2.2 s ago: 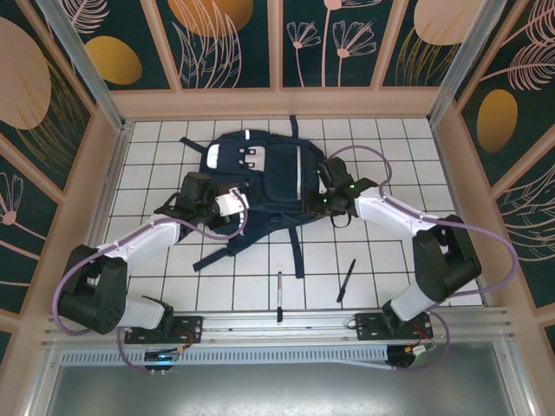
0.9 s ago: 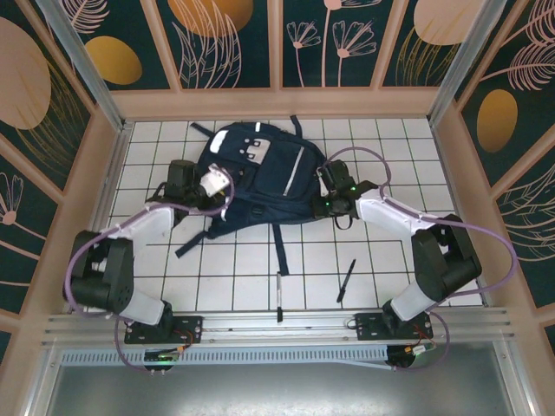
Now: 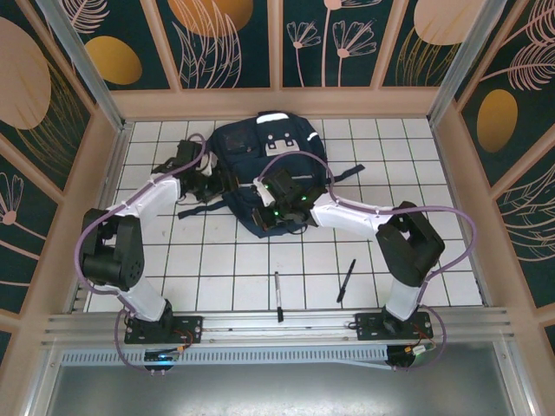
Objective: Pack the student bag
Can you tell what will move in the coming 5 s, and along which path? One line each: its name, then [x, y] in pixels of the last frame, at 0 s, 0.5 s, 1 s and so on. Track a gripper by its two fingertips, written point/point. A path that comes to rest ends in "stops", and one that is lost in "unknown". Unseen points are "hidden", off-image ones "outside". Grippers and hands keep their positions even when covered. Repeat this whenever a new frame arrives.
navy blue backpack: [269, 172] [269, 176] [269, 179] [264, 174] [254, 177] [252, 178] [252, 180] [250, 180] [247, 179] [255, 179] [254, 180]
robot's left gripper: [231, 197]/[243, 189] [235, 210]/[245, 200] [234, 205]/[234, 205] [218, 194]/[218, 194] [193, 163]/[204, 157] [198, 207]/[210, 195] [214, 206]/[224, 194] [217, 200]/[217, 200] [210, 190]/[210, 190] [193, 182]/[208, 174] [206, 214]/[215, 203]
robot's right gripper: [259, 218]/[259, 218] [253, 222]/[253, 222] [256, 224]/[256, 224] [293, 214]/[293, 214] [242, 215]/[242, 215] [234, 219]/[234, 219] [232, 222]/[232, 222] [234, 225]/[234, 225] [271, 217]/[271, 217] [257, 217]/[257, 217] [240, 219]/[240, 219]

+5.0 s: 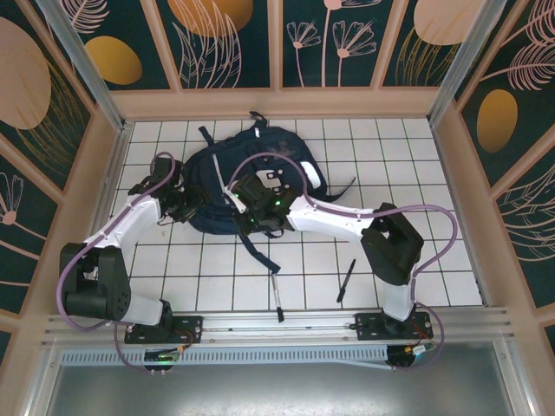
navy blue backpack: [254, 180] [256, 180] [258, 180] [256, 181] [256, 181] [256, 181] [256, 181] [259, 184] [261, 187] stops
robot's left gripper: [206, 214]/[215, 203] [212, 205]/[212, 205] [217, 205]/[218, 204] [215, 188]/[225, 182] [215, 196]/[228, 189] [227, 193]/[227, 193] [230, 187]/[230, 187] [233, 191]/[233, 191] [234, 197]/[234, 197] stops
robot's right gripper: [240, 219]/[240, 219] [261, 223]/[261, 223] [283, 208]/[290, 209] [284, 174]/[305, 174] [267, 193]/[288, 194] [256, 214]/[274, 213] [253, 217]/[270, 212] [264, 235]/[283, 223] [266, 234]/[280, 218] [259, 226]/[262, 222] [248, 227]/[248, 227]

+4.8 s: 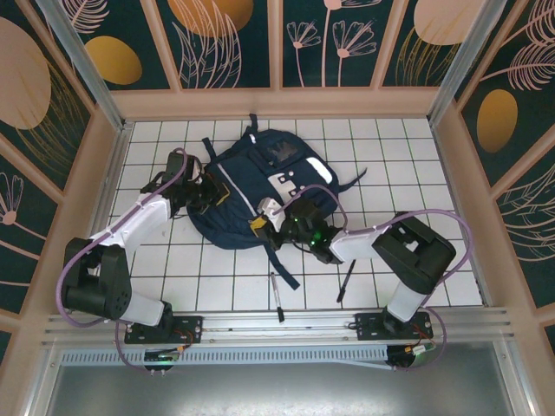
navy blue backpack: [262, 189] [265, 190] [271, 192] [271, 192] [273, 191] [278, 190] [284, 191] [288, 194] [291, 194] [293, 193] [297, 196]
robot's left gripper: [236, 199]/[236, 199] [239, 198]/[239, 198] [246, 204]/[246, 204] [246, 205]/[246, 205] [255, 210]/[264, 211] [258, 219]/[266, 224] [257, 215]/[257, 215] [264, 212]/[264, 212] [266, 211]/[266, 211] [251, 203]/[251, 203] [263, 204]/[263, 204]
robot's right gripper: [254, 226]/[254, 226] [241, 234]/[244, 231] [268, 229]/[275, 215] [267, 221]/[268, 220] [269, 212]/[269, 212] [270, 212]/[270, 211] [282, 213]/[282, 212] [280, 214]/[289, 203] [273, 207]/[274, 206] [289, 208]/[295, 200] [267, 200]/[270, 197]

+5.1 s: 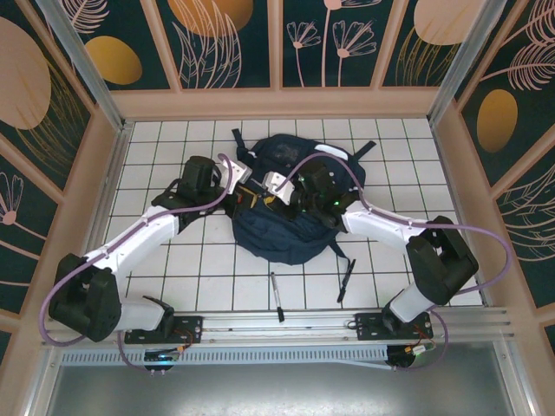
navy blue backpack: [297, 197] [300, 195] [302, 192] [305, 194] [307, 197] [309, 199] [310, 200] [311, 201] [312, 201] stops
robot's left gripper: [261, 204]/[261, 204] [234, 195]/[234, 195] [235, 198]/[242, 204] [248, 201]/[250, 216] [266, 206]/[264, 221] [282, 212]/[281, 219] [282, 211]/[282, 211] [284, 208]/[282, 220] [285, 216]/[284, 221] [285, 216]/[285, 216] [284, 202]/[284, 202]
robot's right gripper: [269, 199]/[269, 198] [282, 203]/[285, 197] [258, 205]/[267, 196] [269, 211]/[270, 209] [288, 209]/[288, 208] [289, 209]/[289, 208] [291, 211]/[292, 210] [292, 213]/[293, 212] [292, 213]/[293, 212] [294, 213]/[295, 212] [295, 208]/[296, 207]

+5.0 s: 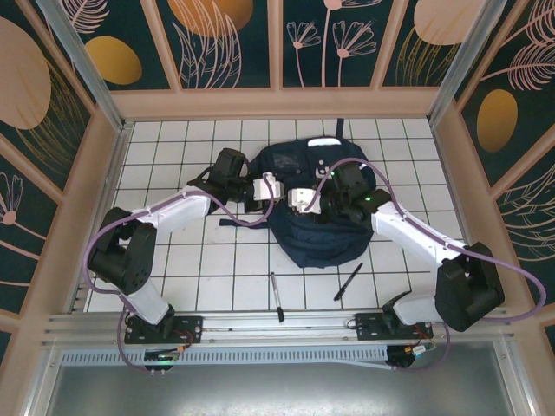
navy blue backpack: [316, 199] [310, 192] [307, 188] [304, 187] [288, 185] [261, 191] [261, 189] [264, 189] stops
robot's left gripper: [284, 202]/[284, 202] [265, 188]/[266, 192] [277, 181]/[276, 204] [281, 200]/[281, 202] [272, 205]/[268, 228] [271, 200]/[268, 232] [266, 217]/[266, 220] [264, 194]/[264, 194] [266, 185]/[266, 185] [271, 186]/[271, 186] [273, 187]/[273, 187]
robot's right gripper: [296, 208]/[296, 207] [287, 196]/[298, 186] [344, 159]/[364, 178] [336, 205]/[342, 212] [320, 192]/[320, 192] [302, 189]/[302, 189] [302, 188]/[302, 188] [311, 173]/[320, 182] [318, 194]/[334, 208] [340, 265]/[347, 276] [347, 280]/[350, 285]

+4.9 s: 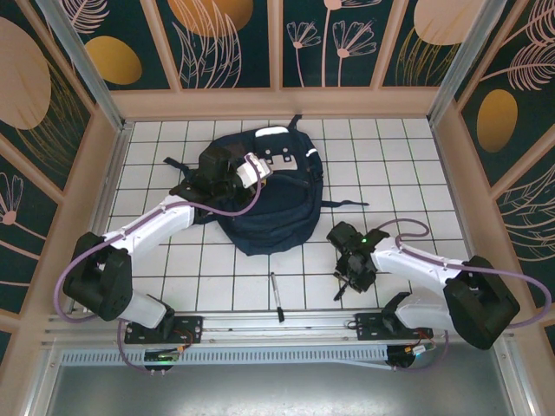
black pen: [349, 282] [329, 255] [284, 206] hidden hidden hidden hidden hidden hidden hidden hidden
white pen with black cap: [277, 297] [277, 297] [277, 297] [277, 297] [277, 297] [284, 296] [290, 294] [293, 234] [283, 200] [269, 187] hidden
robot's left gripper: [272, 186]/[272, 186] [274, 188]/[274, 188] [279, 185]/[279, 185] [279, 183]/[279, 183] [273, 177]/[273, 177] [273, 176]/[273, 176] [273, 176]/[273, 176] [273, 180]/[273, 180] [273, 182]/[273, 182] [273, 182]/[273, 182] [257, 168]/[275, 185]
robot's right gripper: [346, 278]/[353, 288] [330, 256]/[330, 256] [290, 201]/[290, 201] [286, 187]/[285, 205] [275, 242]/[291, 250] [270, 283]/[288, 283] [283, 280]/[286, 280] [296, 219]/[296, 220] [296, 191]/[295, 195] [305, 189]/[305, 209] [315, 199]/[323, 214]

